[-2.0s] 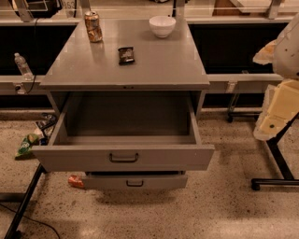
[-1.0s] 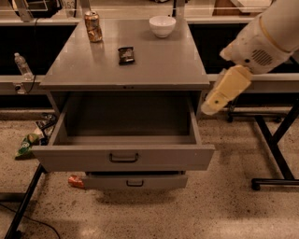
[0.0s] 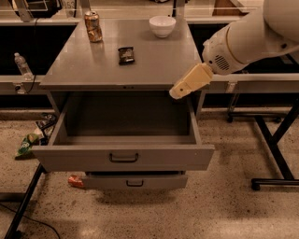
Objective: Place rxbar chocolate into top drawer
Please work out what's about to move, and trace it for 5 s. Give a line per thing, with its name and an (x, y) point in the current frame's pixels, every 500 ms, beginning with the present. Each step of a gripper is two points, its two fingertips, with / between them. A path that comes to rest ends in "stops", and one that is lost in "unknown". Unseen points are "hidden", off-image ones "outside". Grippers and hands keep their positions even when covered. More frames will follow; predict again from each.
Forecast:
robot gripper: (173, 95)/(205, 44) (164, 92)/(196, 46) (142, 83)/(174, 45) (132, 83)/(162, 51) (128, 83)/(158, 53) (122, 77)/(150, 48) (114, 67)/(140, 42) (110, 61)/(136, 42) (111, 59)/(135, 44) (114, 56)/(131, 46) (120, 52)/(127, 48)

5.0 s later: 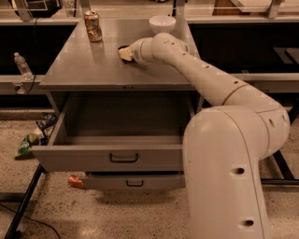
black rxbar chocolate bar: (128, 55) (127, 55) (127, 55) (128, 56) (131, 61) (133, 66) stops
robot gripper: (120, 52)/(127, 48) (119, 53)/(126, 48) (119, 55)/(126, 49) (120, 56)/(127, 51) (125, 60)/(131, 54) (132, 65)/(138, 60) (141, 73)/(147, 67) (143, 75)/(148, 68) (138, 73)/(145, 64) (131, 74)/(150, 56) (124, 70)/(149, 49)

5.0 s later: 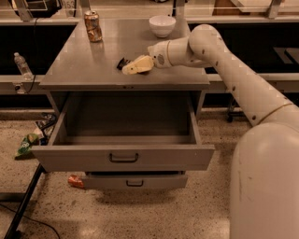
black rxbar chocolate bar: (133, 66) (133, 66) (133, 66) (133, 66) (133, 66) (132, 66) (132, 67) (135, 74) (140, 84) (149, 101) (156, 130)
robot gripper: (124, 70)/(149, 49) (123, 71)/(147, 47) (121, 71)/(145, 46) (123, 70)/(141, 51) (126, 66)/(132, 57) (126, 66)/(131, 58) (125, 65)/(129, 59) (133, 68)/(134, 64) (139, 77)/(141, 72) (143, 86)/(146, 82) (144, 95)/(147, 91)

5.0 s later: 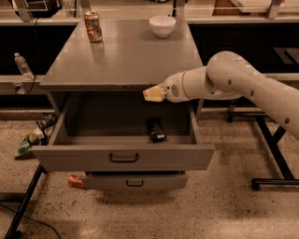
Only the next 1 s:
robot gripper: (144, 95)/(147, 91) (147, 86)/(153, 78) (144, 74)/(168, 57)

